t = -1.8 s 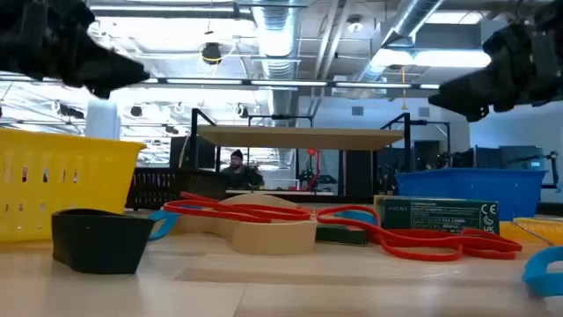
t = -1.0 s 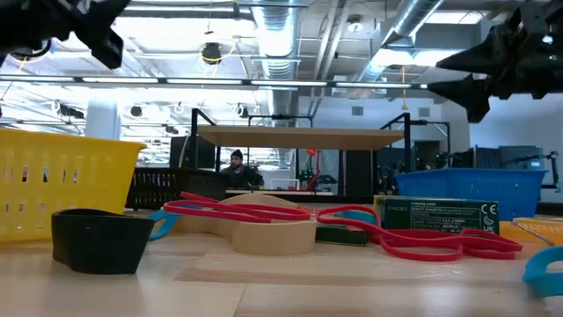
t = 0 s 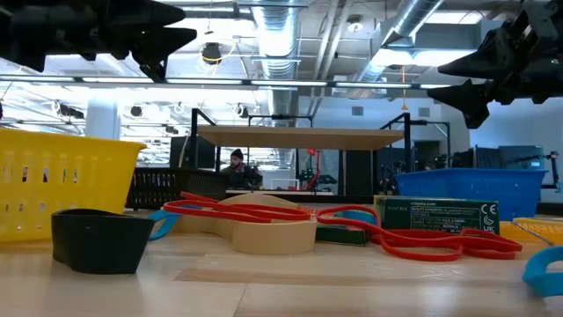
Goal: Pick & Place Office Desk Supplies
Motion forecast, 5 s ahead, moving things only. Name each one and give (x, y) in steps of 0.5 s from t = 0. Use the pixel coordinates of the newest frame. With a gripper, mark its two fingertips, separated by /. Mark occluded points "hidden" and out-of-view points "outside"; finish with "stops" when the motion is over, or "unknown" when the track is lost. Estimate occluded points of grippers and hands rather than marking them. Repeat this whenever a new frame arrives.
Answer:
robot's left gripper: (197, 32)/(186, 15) (197, 32)/(186, 15) (197, 32)/(187, 15) (197, 32)/(187, 15) (205, 53)/(200, 38) (258, 129)/(255, 127) (270, 183)/(263, 187) (273, 182)/(265, 187) (275, 182)/(266, 187) (278, 181)/(270, 185) (273, 214)/(264, 221)

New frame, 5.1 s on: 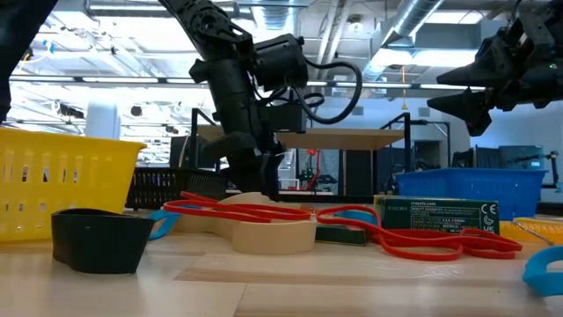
small orange item: (297, 210) (297, 210) (297, 210) (297, 210) (297, 210) (297, 210) (297, 210) (297, 210) (297, 210) (296, 176) (215, 145)
robot's left gripper: (274, 211)/(266, 218) (272, 210)/(264, 216) (260, 213)/(251, 218) (249, 218)/(248, 218) (294, 155)/(294, 155) (220, 131)/(220, 131) (204, 158)/(201, 158) (284, 169)/(284, 165) (292, 213)/(294, 213) (299, 187)/(298, 187) (220, 120)/(220, 120)
robot's right gripper: (435, 84)/(427, 105) (435, 85)/(427, 106) (435, 85)/(427, 107) (435, 85)/(427, 107) (435, 86)/(427, 107) (437, 91)/(429, 113) (437, 92)/(430, 113) (438, 89)/(429, 111) (439, 89)/(430, 111) (440, 90)/(431, 112) (443, 93)/(433, 116)

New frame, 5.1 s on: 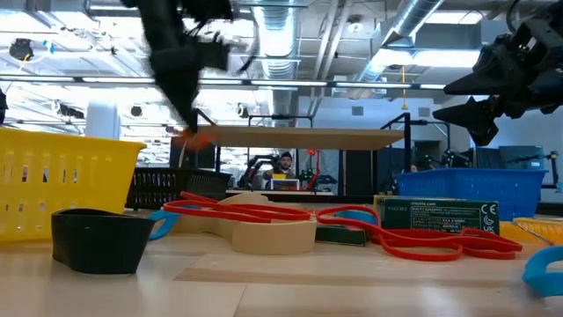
wide tan rubber band: (257, 206) (257, 206) (257, 206) (257, 206) (257, 206) (263, 206) (296, 101) (338, 52) (395, 28) (427, 32) (426, 33)
black plastic basket: (176, 189) (176, 189) (176, 189) (178, 188) (182, 189) (187, 189) stops
robot's left gripper: (192, 140)/(192, 140) (205, 153)/(203, 154) (259, 170)/(262, 163) (253, 211)/(256, 204) (256, 209)/(257, 204) (259, 203)/(259, 203) (299, 64)/(299, 64) outside outside outside outside
robot's right gripper: (443, 94)/(433, 117) (443, 94)/(433, 117) (445, 92)/(435, 115) (446, 91)/(435, 115) (446, 91)/(435, 115) (446, 91)/(435, 115) (444, 77)/(433, 102) (449, 40)/(433, 68) (457, 14)/(436, 44) outside/(412, 19) outside/(396, 1)

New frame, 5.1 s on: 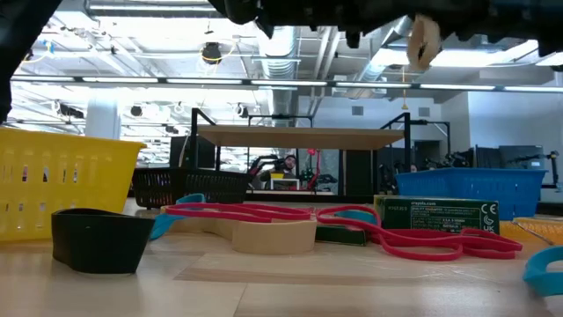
wide tan rubber band: (424, 33) (433, 86) (438, 142) (424, 158) (416, 166) (408, 174) stops
small orange item: (312, 214) (312, 214) (312, 214) (312, 214) (312, 214) (312, 214) (315, 215) (330, 165) (256, 133) (188, 157) hidden
robot's left gripper: (417, 6)/outside (348, 27)/(349, 14) (316, 55)/(317, 44) (307, 105)/(309, 92) (306, 203)/(308, 198) (321, 219)/(322, 211) (321, 222)/(320, 216) (338, 177)/(338, 177) (248, 121)/(248, 121) (202, 152)/(202, 154) (295, 121)/(302, 114)
robot's right gripper: (395, 7)/(395, 8) (408, 85)/(408, 85) (435, 154)/(434, 157) (423, 122)/(415, 139) (423, 46)/(405, 77) (424, 45)/(406, 77) (423, 45)/(405, 77) (418, 49)/(403, 79) (417, 59)/(404, 86) (420, 63)/(407, 90) (411, 89)/(404, 111)

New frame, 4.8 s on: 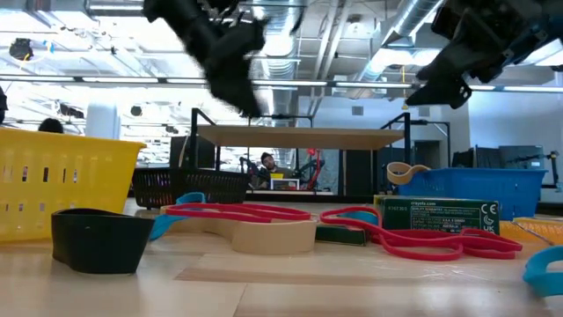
wide tan rubber band: (408, 173) (408, 173) (408, 173) (408, 173) (408, 173) (408, 173) (408, 173) (415, 170) (419, 169) stops
robot's left gripper: (262, 118)/(268, 113) (311, 174)/(319, 172) (354, 183)/(364, 181) (345, 174)/(353, 173) (305, 99)/(308, 92) (319, 135)/(323, 130) (351, 194)/(358, 194) (385, 175)/(392, 173) (400, 155)/(408, 151) (374, 166)/(380, 166) (381, 173)/(387, 172)
robot's right gripper: (416, 82)/(406, 106) (411, 80)/(404, 104) (421, 58)/(410, 86) (414, 109)/(413, 127) (370, 110)/(373, 126) (405, 121)/(406, 134) (433, 71)/(430, 95) (442, 51)/(436, 79) (441, 47)/(435, 75) (443, 45)/(435, 73) (445, 44)/(437, 73)

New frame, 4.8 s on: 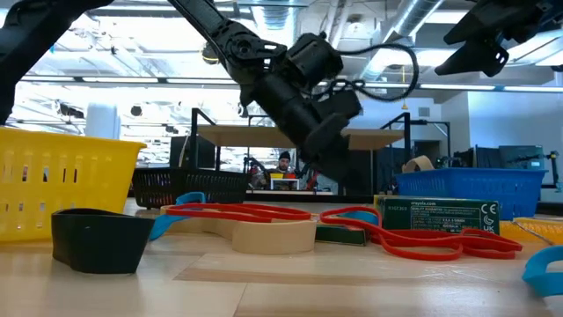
black plastic basket: (190, 189) (190, 189) (190, 189) (190, 189) (190, 189) (190, 189) (190, 189) (190, 189) (190, 189) (198, 188) (208, 187)
robot's left gripper: (359, 191)/(363, 191) (384, 165)/(390, 164) (374, 151)/(382, 140) (356, 207)/(369, 199) (362, 220)/(375, 212) (363, 225)/(364, 224) (263, 89)/(264, 89) (194, 161)/(196, 161) (237, 123)/(239, 106) (214, 229)/(213, 217) (221, 209)/(220, 202)
robot's right gripper: (446, 43)/(437, 72) (445, 44)/(437, 73) (441, 67)/(435, 91) (442, 66)/(435, 91) (442, 67)/(435, 91) (441, 67)/(434, 91) (445, 73)/(438, 95) (447, 71)/(438, 94) stops

